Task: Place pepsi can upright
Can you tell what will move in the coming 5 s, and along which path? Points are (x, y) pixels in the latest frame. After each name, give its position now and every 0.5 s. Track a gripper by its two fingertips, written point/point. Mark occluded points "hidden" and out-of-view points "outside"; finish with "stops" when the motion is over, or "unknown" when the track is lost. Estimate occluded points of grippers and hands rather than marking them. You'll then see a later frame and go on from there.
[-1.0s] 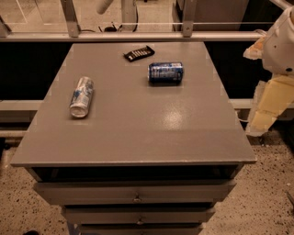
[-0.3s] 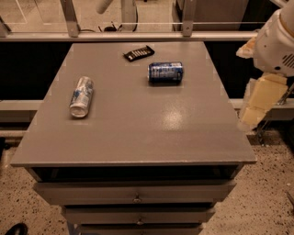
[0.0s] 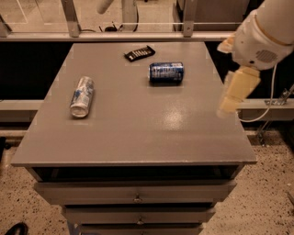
blue pepsi can: (165, 73) (165, 73) (165, 73) (165, 73) (165, 73) (165, 73) (165, 73) (167, 72) (169, 67) (175, 64) (180, 61)
robot gripper: (222, 115)/(219, 49) (189, 96)/(188, 40) (161, 90)/(163, 36) (154, 89)/(154, 40) (156, 90)/(158, 45) (161, 91)/(162, 50) (162, 87)/(164, 61) (164, 84)/(165, 67) (165, 78)/(167, 64) (168, 74)/(171, 58) (172, 69)/(175, 51)

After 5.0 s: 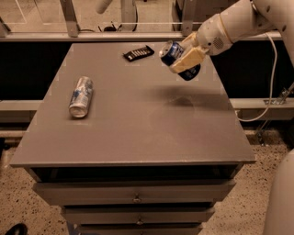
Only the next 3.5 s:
blue pepsi can: (180, 61) (186, 56) (187, 59) (187, 65) (185, 71) (183, 77) stops
robot gripper: (172, 69)/(175, 51) (177, 62)/(180, 47) (179, 64)/(181, 49) (179, 70)/(181, 55) (178, 76)/(180, 61) (176, 83)/(179, 68) (175, 85)/(178, 70) (187, 96)/(189, 62)

